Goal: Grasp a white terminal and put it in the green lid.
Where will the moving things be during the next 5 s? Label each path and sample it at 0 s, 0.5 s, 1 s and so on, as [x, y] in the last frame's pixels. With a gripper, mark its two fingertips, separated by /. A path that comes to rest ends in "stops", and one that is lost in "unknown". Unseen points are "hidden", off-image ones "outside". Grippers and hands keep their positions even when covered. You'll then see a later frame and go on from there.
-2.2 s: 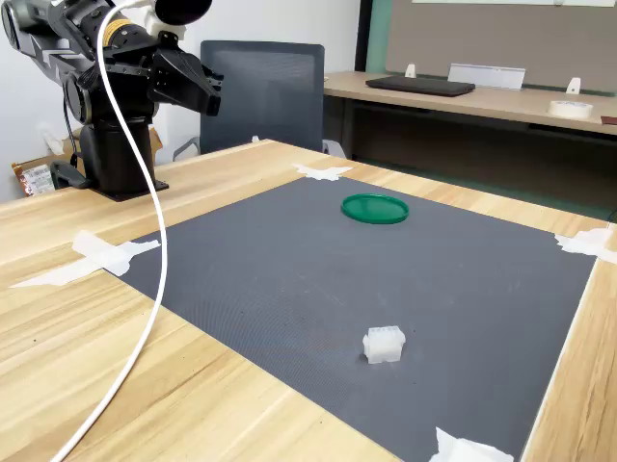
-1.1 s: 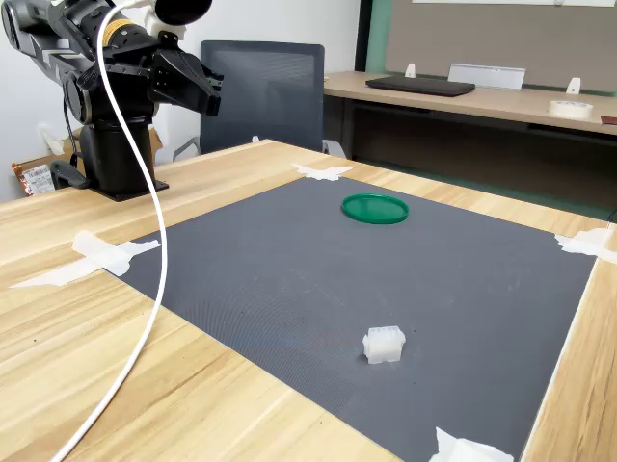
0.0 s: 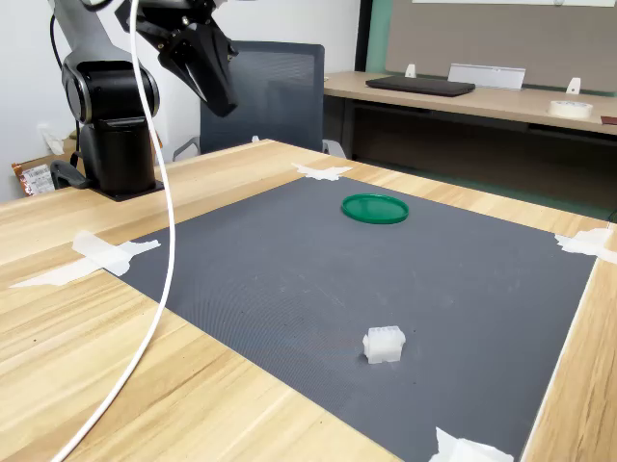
white plastic terminal: [384, 345] [384, 345] [384, 345] [384, 345] [384, 345] [384, 345] [384, 345] [384, 345] [384, 345] [385, 341] [436, 239]
black robot gripper: [227, 111]/[229, 108] [231, 117]/[232, 114] [306, 131]/[306, 126] [311, 185]/[310, 180] [316, 240]/[315, 234] [382, 263]/[379, 255] [383, 337]/[380, 323] [403, 346]/[396, 328] [392, 357]/[385, 338] [389, 347]/[386, 337] [441, 237]/[435, 230]

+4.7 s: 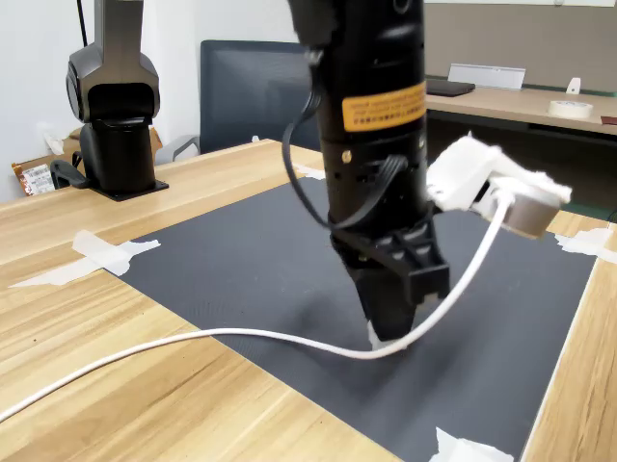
white plastic terminal: [389, 335] [467, 175] [434, 152] [386, 161] [372, 176] [372, 184] [372, 194] [372, 200] stops
black robot gripper: [392, 338]/[389, 328] [473, 169]/[465, 165] [438, 151]/[430, 146] [391, 161]/[381, 157] [377, 176]/[366, 172] [377, 184]/[366, 180] [379, 188]/[362, 182] [391, 182]/[367, 175] [416, 101]/[408, 98] [372, 6]/[365, 3] [270, 45]/[272, 41]

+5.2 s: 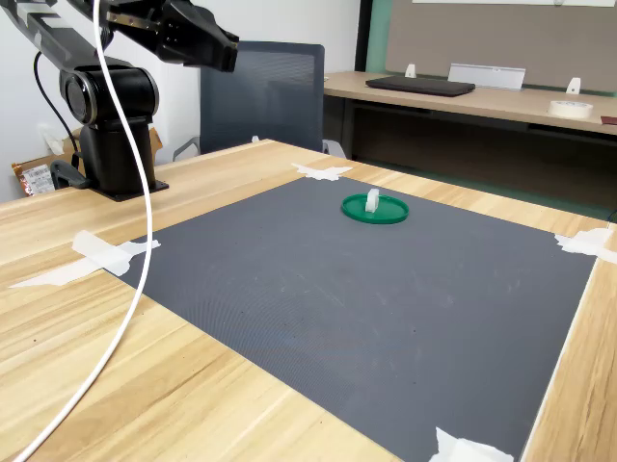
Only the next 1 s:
black robot gripper: [229, 61]/[234, 57] [222, 60]/[227, 57] [215, 60]/[219, 58]

